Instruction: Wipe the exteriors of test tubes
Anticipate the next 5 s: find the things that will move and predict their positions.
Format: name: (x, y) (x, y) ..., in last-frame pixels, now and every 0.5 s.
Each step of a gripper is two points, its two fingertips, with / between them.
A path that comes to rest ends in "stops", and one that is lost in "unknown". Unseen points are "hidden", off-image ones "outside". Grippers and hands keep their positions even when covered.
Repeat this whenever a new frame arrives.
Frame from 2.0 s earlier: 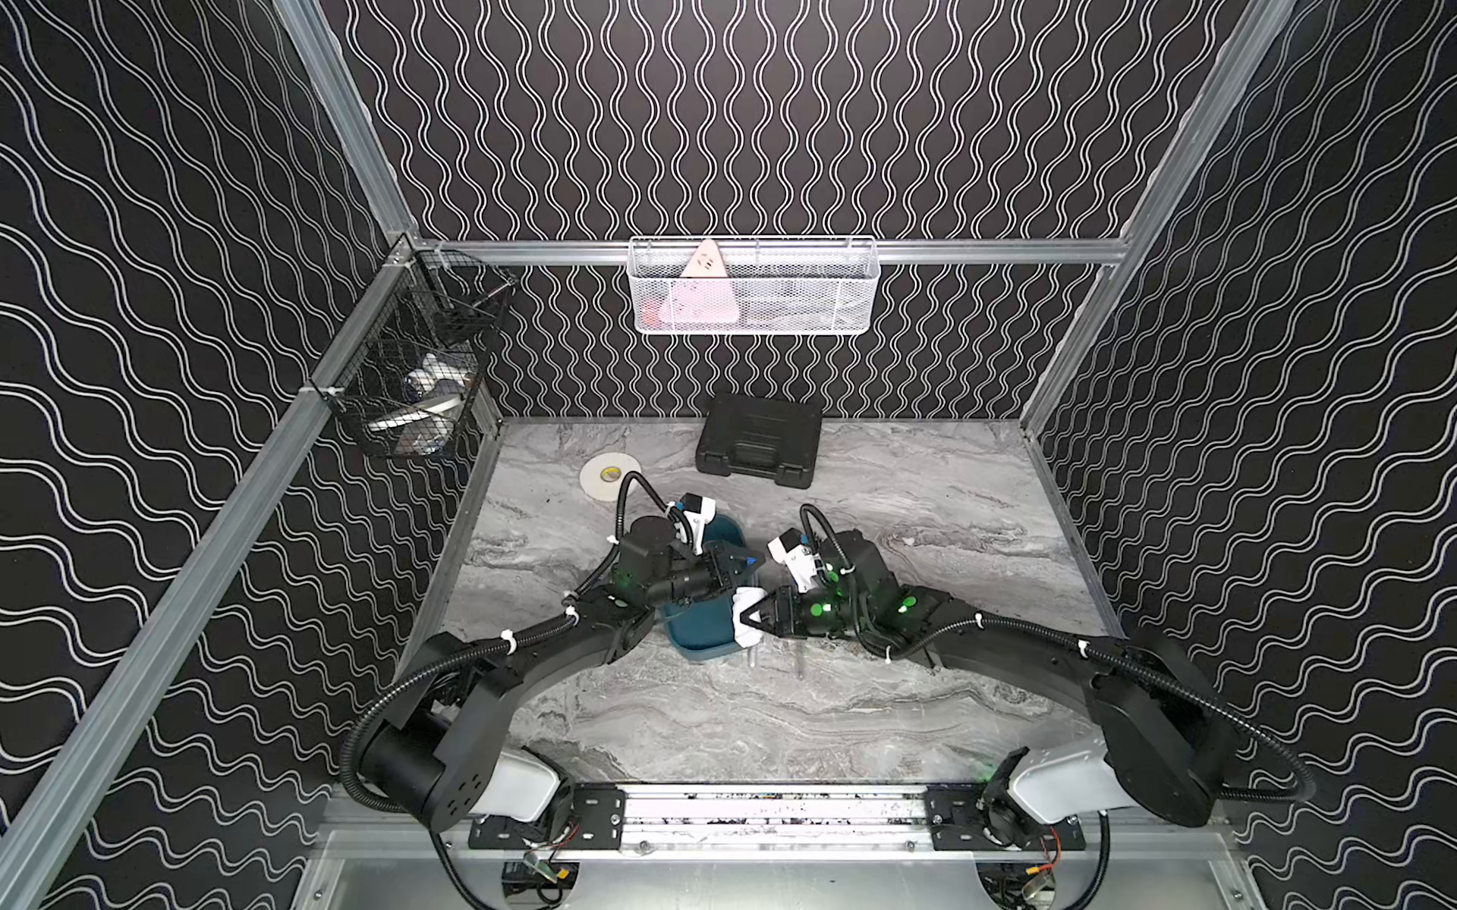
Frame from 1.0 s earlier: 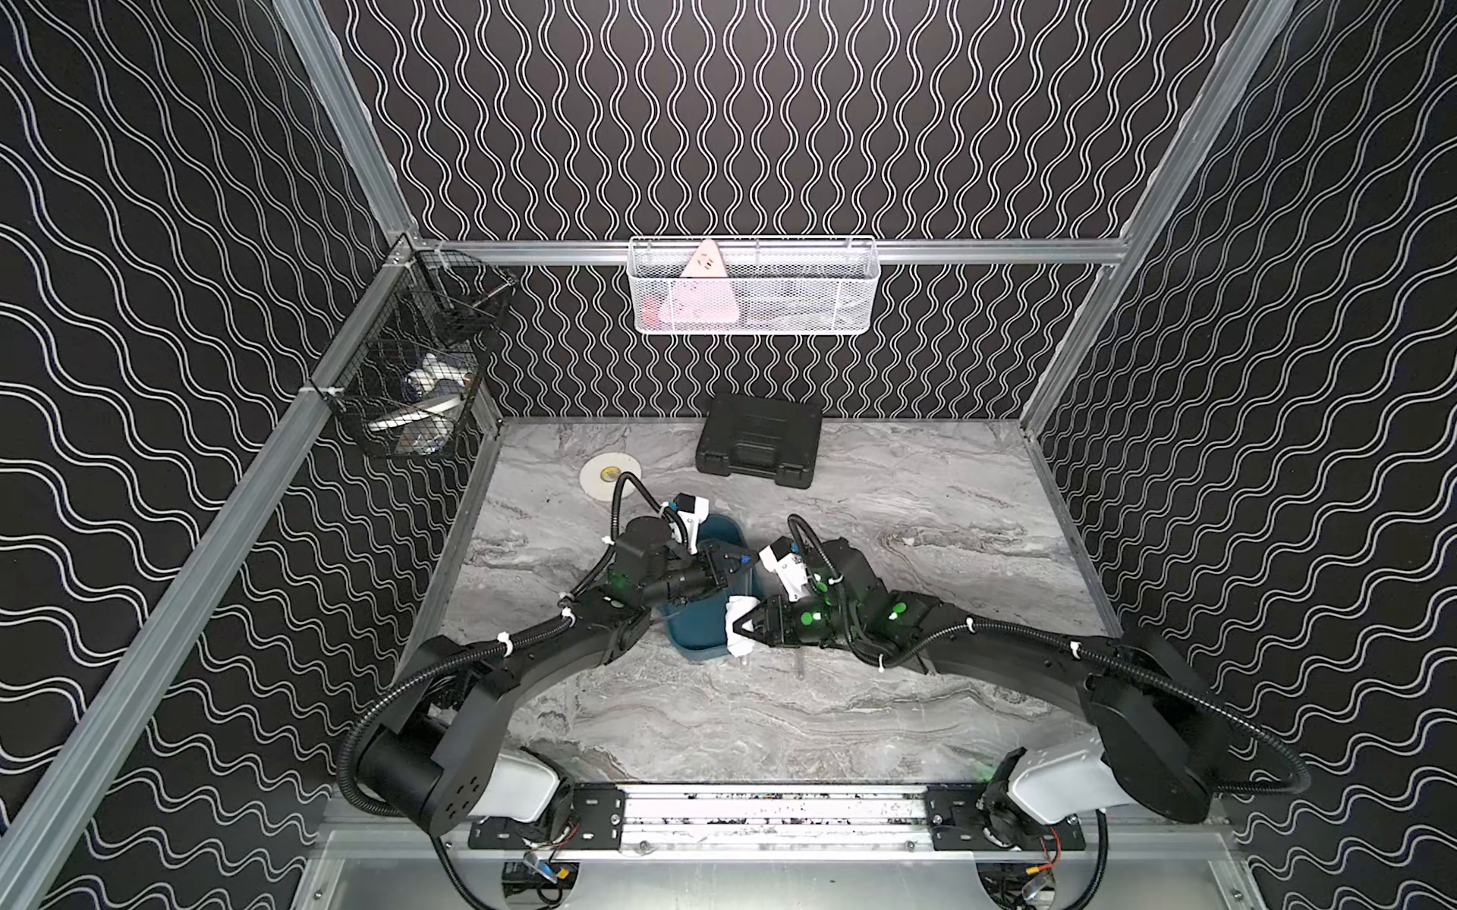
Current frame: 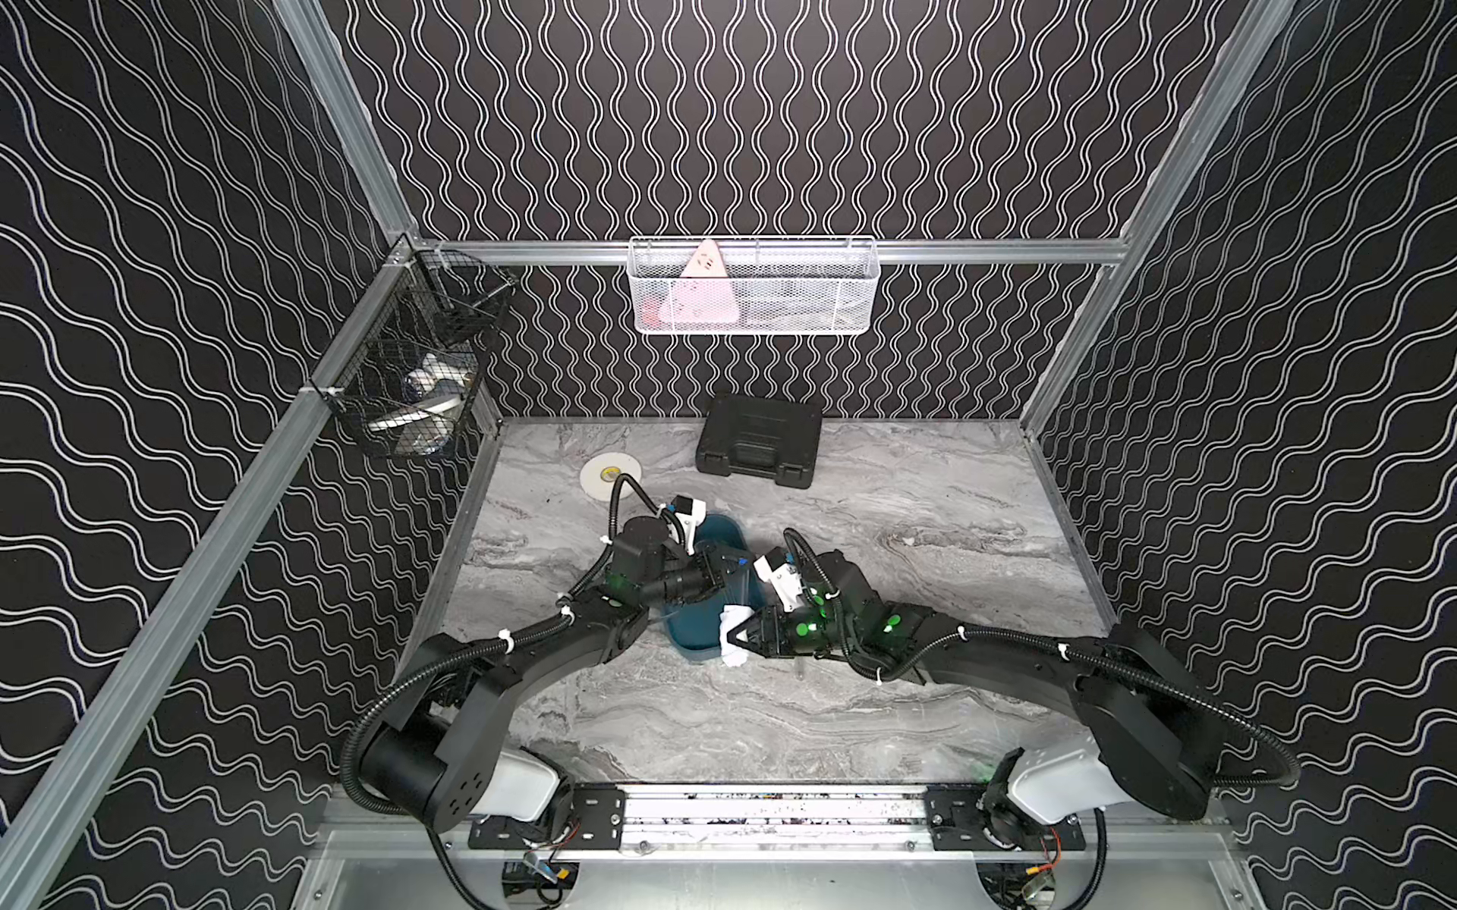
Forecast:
white wipe: (735, 635) (734, 630) (738, 621) (738, 646) (781, 623) (838, 596) (838, 623) (834, 613) (843, 612) stops
blue-capped test tube: (740, 610) (738, 605) (737, 601) (735, 601) (728, 591) (733, 594) (740, 587) (708, 598) stops
robot's left gripper: (752, 561)/(755, 558) (750, 556)/(754, 554) (749, 547)/(752, 545) (743, 551)/(747, 548) (729, 536)/(733, 534) (703, 550)/(709, 548) (695, 556)/(704, 552) (695, 538)/(715, 529) (729, 535)/(753, 531) (804, 635)/(832, 641) (830, 625)/(852, 629)
robot's right gripper: (728, 640)/(734, 640) (723, 650)/(729, 650) (735, 583)/(740, 584) (731, 649)/(736, 649) (772, 629)/(777, 629) (829, 597)/(835, 599) (829, 624)/(840, 629) (826, 600)/(859, 612) (835, 606)/(873, 619) (831, 611)/(868, 630) (839, 602)/(873, 624)

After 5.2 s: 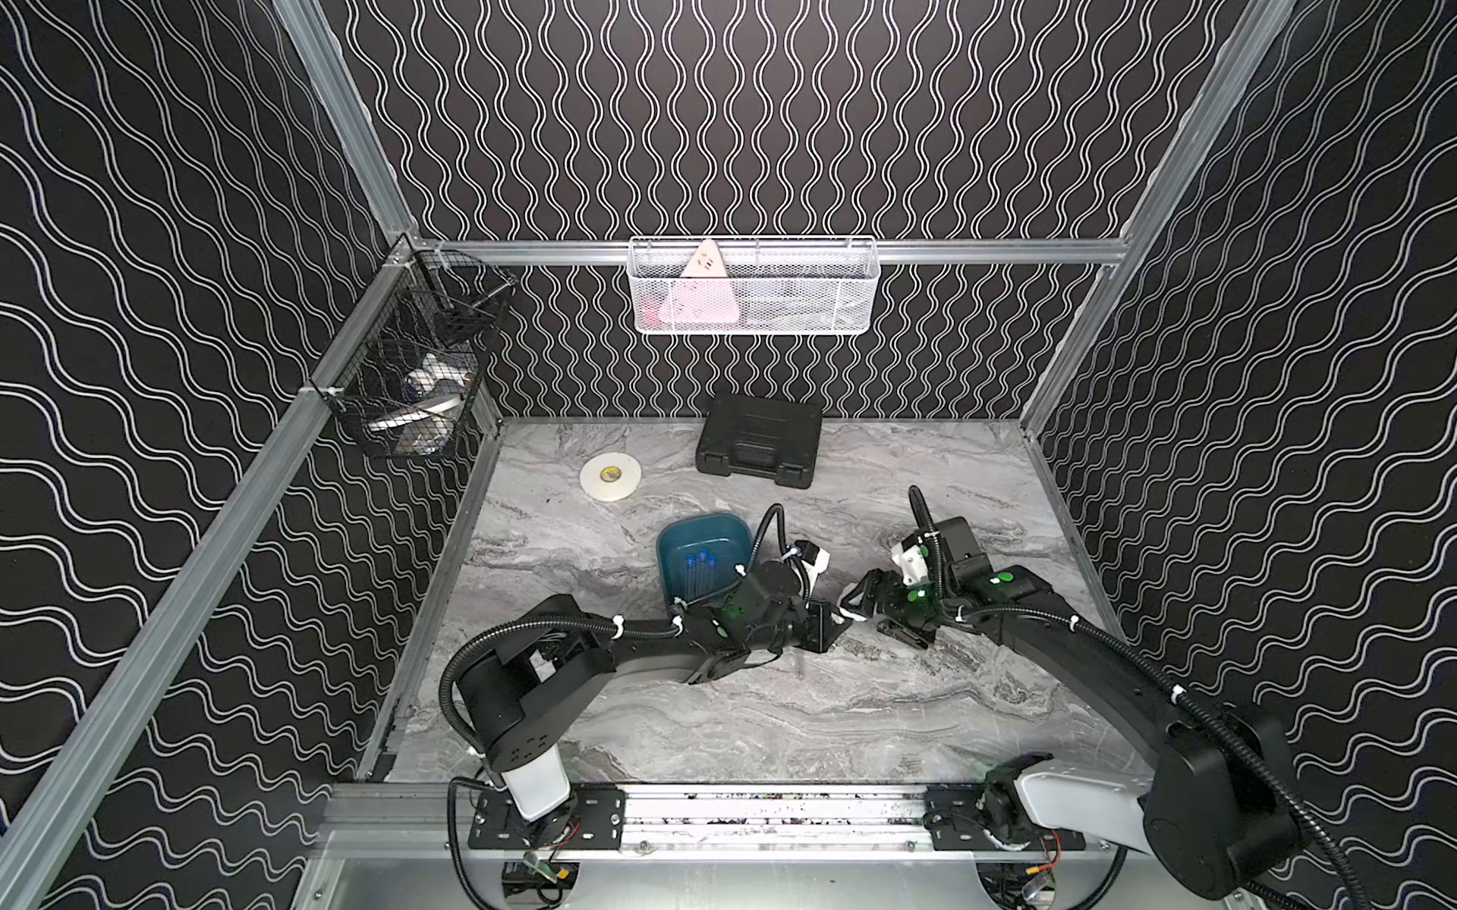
blue-capped test tube: (797, 630) hidden (797, 630) (797, 630) (797, 630) (797, 630) (797, 630) (802, 620) (812, 598) (810, 591) (804, 588)
robot's left gripper: (844, 619)/(852, 620) (852, 641)/(853, 641) (839, 628)/(867, 638) (790, 605)/(823, 618) (704, 609)/(737, 612) (702, 619)/(734, 620) (702, 623)/(735, 624) (725, 624)/(756, 627) (781, 617)/(803, 619) (819, 622)/(824, 622) (811, 623)/(815, 624)
robot's right gripper: (843, 605)/(876, 627) (867, 571)/(900, 595) (884, 573)/(919, 597) (856, 586)/(888, 601) (798, 586)/(819, 590) (791, 594)/(809, 595) (798, 599)/(807, 600) (792, 582)/(799, 583) (815, 553)/(820, 556) (815, 543)/(820, 546) (812, 534)/(838, 549)

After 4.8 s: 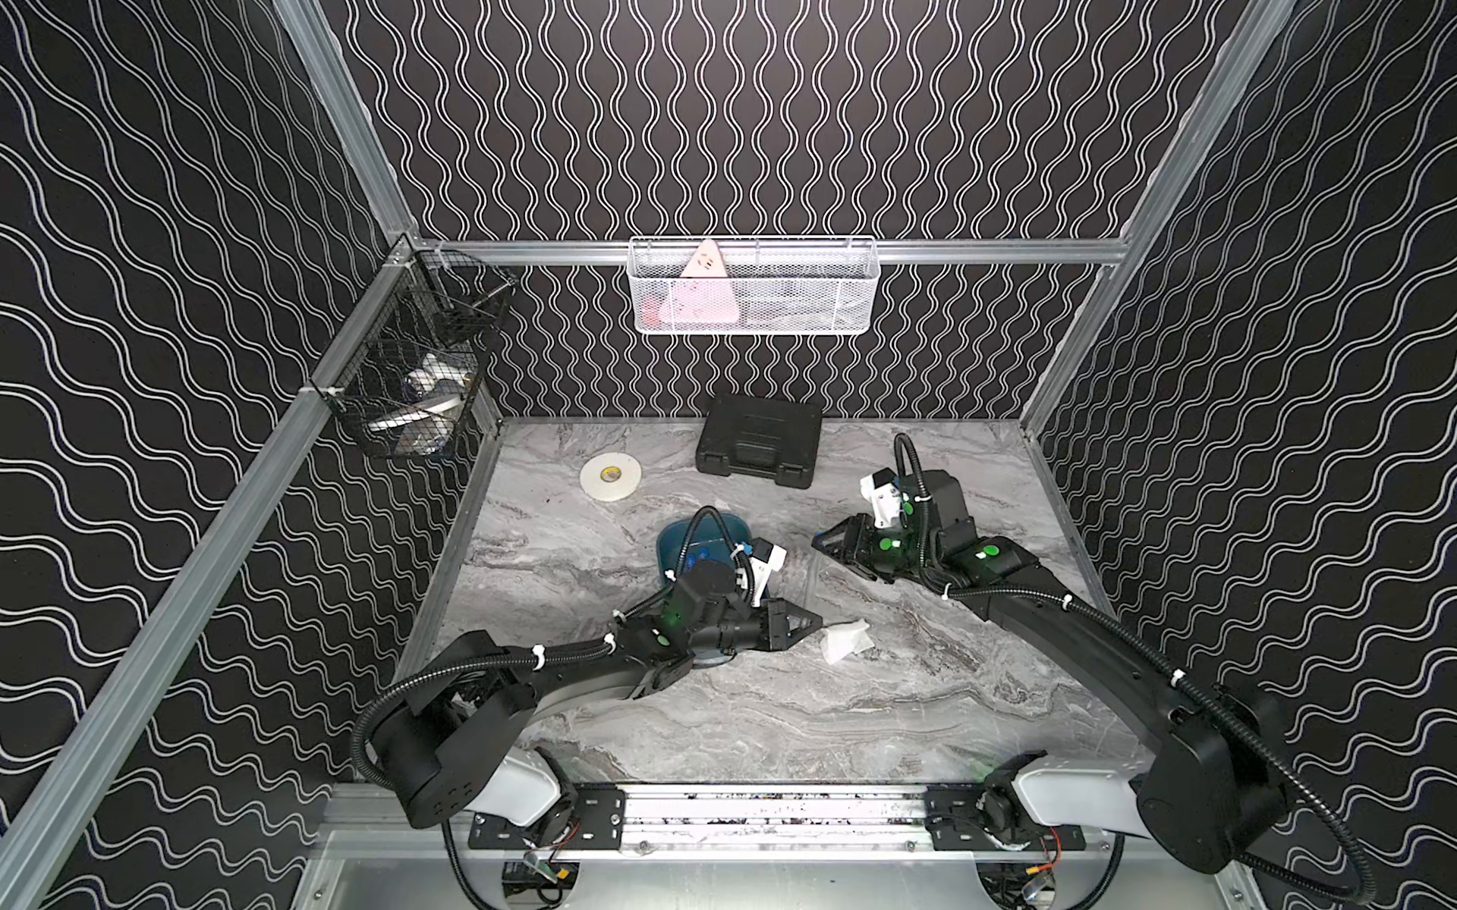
white wipe: (847, 642) (847, 642) (847, 642) (840, 629) (822, 571) (792, 573) (813, 603) (801, 584) (801, 588) (798, 591) (791, 595)
robot's right gripper: (813, 543)/(823, 549) (847, 566)/(878, 580) (849, 620)/(880, 632) (851, 626)/(852, 626) (831, 550)/(832, 550) (801, 551)/(801, 551) (820, 582)/(821, 582) (804, 558)/(804, 558) (807, 568)/(812, 570) (796, 575)/(806, 579) (782, 594)/(792, 598)

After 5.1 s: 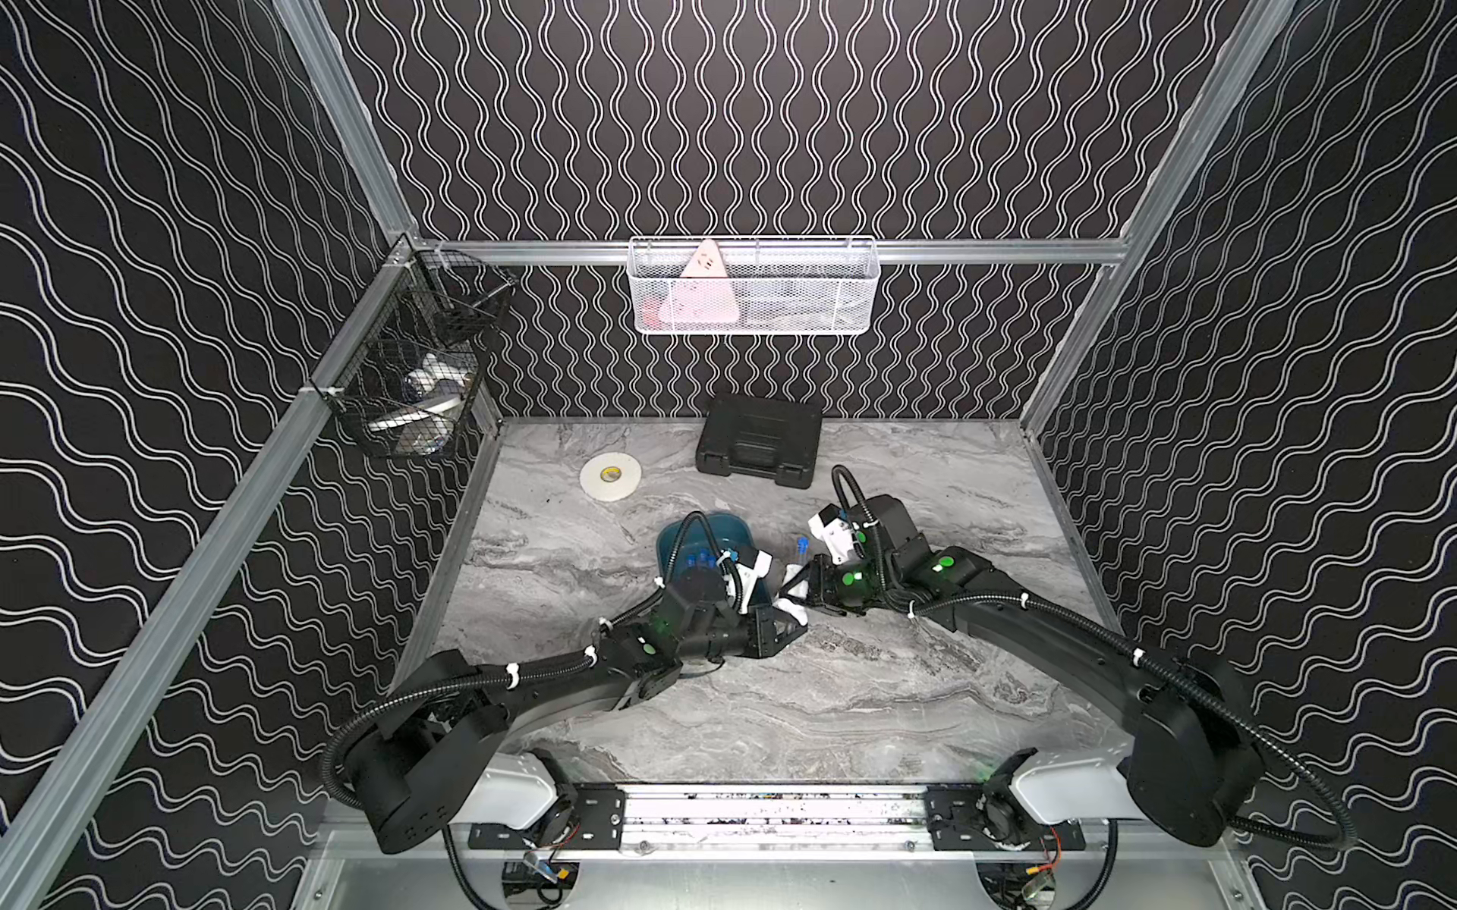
white wipe: (790, 596) (790, 594) (794, 586) (796, 559) (786, 586) (787, 561) (778, 579) (779, 571) (780, 585) (787, 588) (791, 620)
robot's left gripper: (801, 627)/(806, 627) (798, 629)/(802, 629) (793, 629)/(798, 628) (794, 627)/(798, 627) (792, 625)/(796, 624) (790, 624)/(794, 624) (788, 622)/(792, 621) (784, 620)/(789, 619) (786, 613)/(790, 612) (762, 614)/(777, 612) (766, 578)/(785, 578)
robot's right gripper: (781, 594)/(789, 597) (793, 553)/(799, 556) (782, 590)/(790, 594) (788, 549)/(796, 553) (774, 581)/(781, 585) (772, 570)/(779, 574) (771, 556)/(778, 560) (765, 587)/(772, 590) (763, 585)/(768, 587) (783, 570)/(788, 572) (786, 615)/(790, 616)

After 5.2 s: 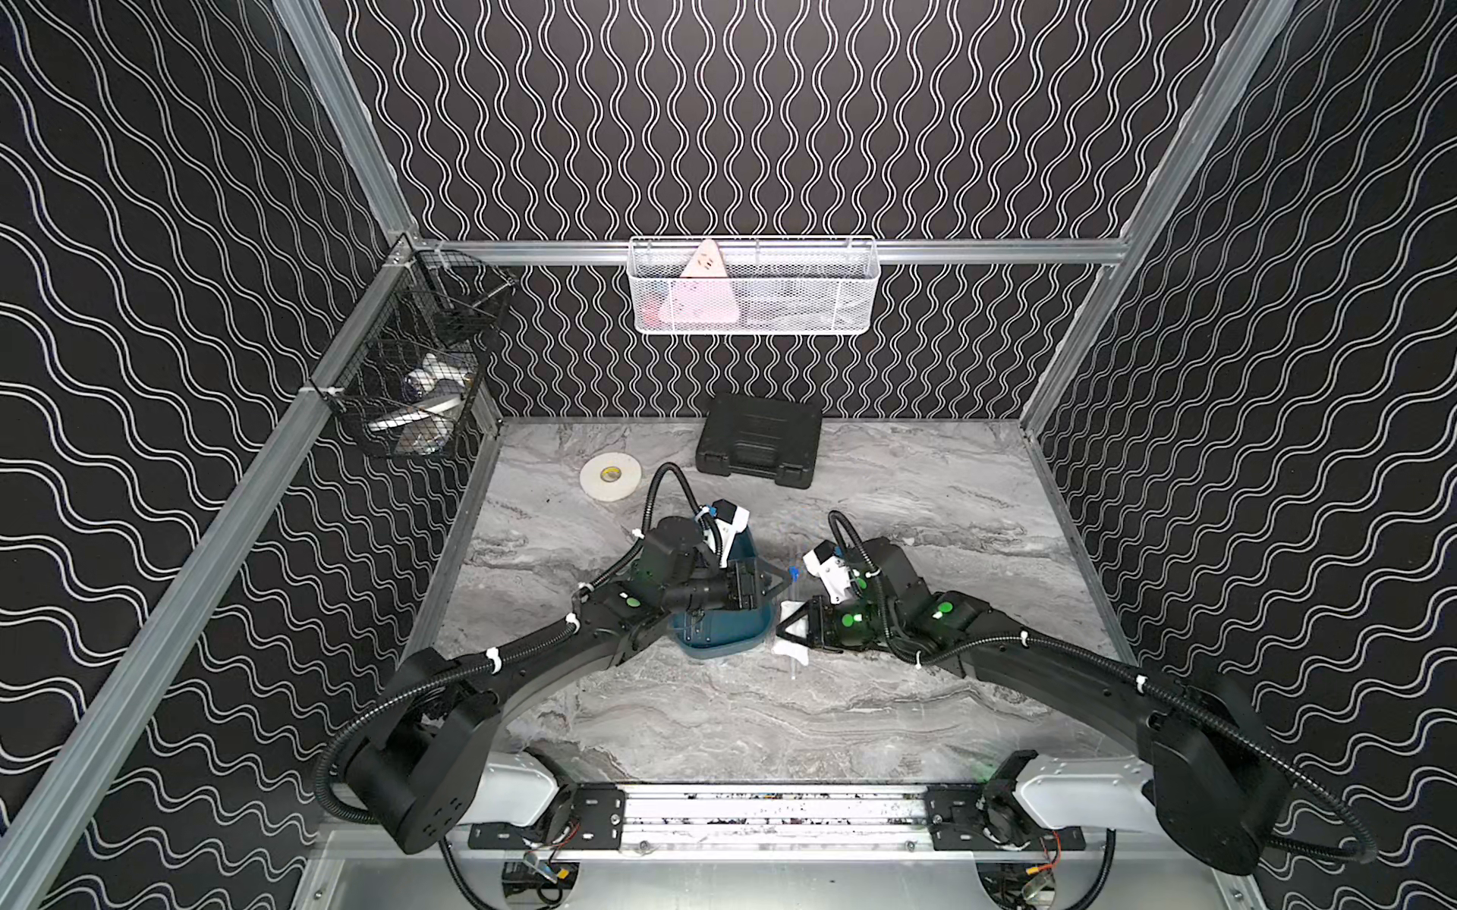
white wipe: (792, 632) (779, 639) (772, 643) (770, 644) (768, 638) (769, 635) (769, 613) (764, 635) (755, 619) (749, 619) (747, 642)
blue-capped test tube: (795, 621) (778, 630) (770, 636) (768, 637) (765, 632) (765, 627) (765, 624) (759, 623) (754, 619) stops
robot's left gripper: (771, 579)/(790, 579) (770, 578)/(791, 577) (764, 580)/(781, 580) (774, 578)/(778, 578) (767, 578)/(776, 576) (770, 579)/(775, 578) (768, 578)/(773, 576) (759, 578)/(763, 576) (753, 566)/(757, 563) (753, 581)/(757, 578) (750, 567)/(754, 565)
robot's right gripper: (778, 632)/(783, 633) (759, 639)/(764, 639) (755, 646)/(760, 646) (753, 644)/(758, 644) (751, 638)/(756, 638) (751, 633)/(757, 633) (756, 608)/(762, 608) (749, 633)/(754, 634) (738, 607)/(741, 608) (736, 631)/(739, 632) (731, 642)/(736, 643)

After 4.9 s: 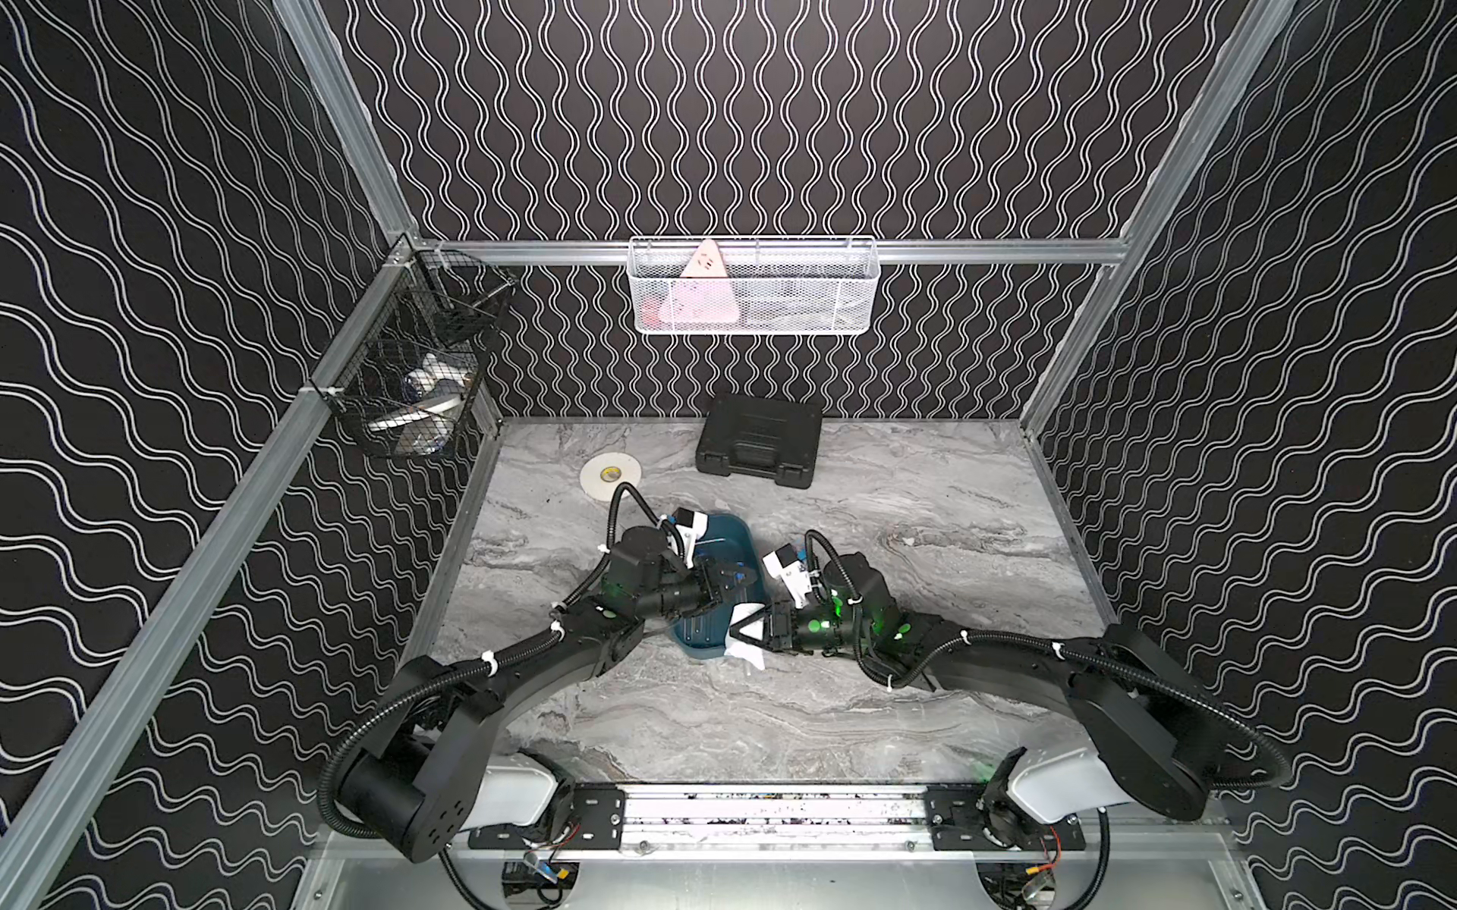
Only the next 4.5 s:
white wipe: (747, 635) (747, 616) (744, 620) (742, 614) (741, 610) (741, 606) (742, 581) (747, 630) (802, 640) (831, 617)
blue-capped test tube: (744, 619) (742, 610) (741, 609) (740, 605) (738, 603) (738, 601) stops
robot's left gripper: (749, 574)/(753, 572) (744, 560)/(749, 557) (746, 557)/(750, 555) (745, 550)/(749, 547) (746, 548)/(750, 546) (745, 545)/(748, 542) (742, 541)/(746, 538) (743, 552)/(747, 549) (745, 535)/(750, 533) (739, 556)/(744, 554)
robot's right gripper: (731, 635)/(735, 636) (725, 641)/(729, 642) (728, 608)/(730, 609) (719, 624)/(722, 626) (725, 593)/(728, 595) (723, 645)/(726, 646) (725, 566)/(728, 568) (728, 628)/(731, 630) (777, 639)/(780, 641) (819, 606)/(824, 609)

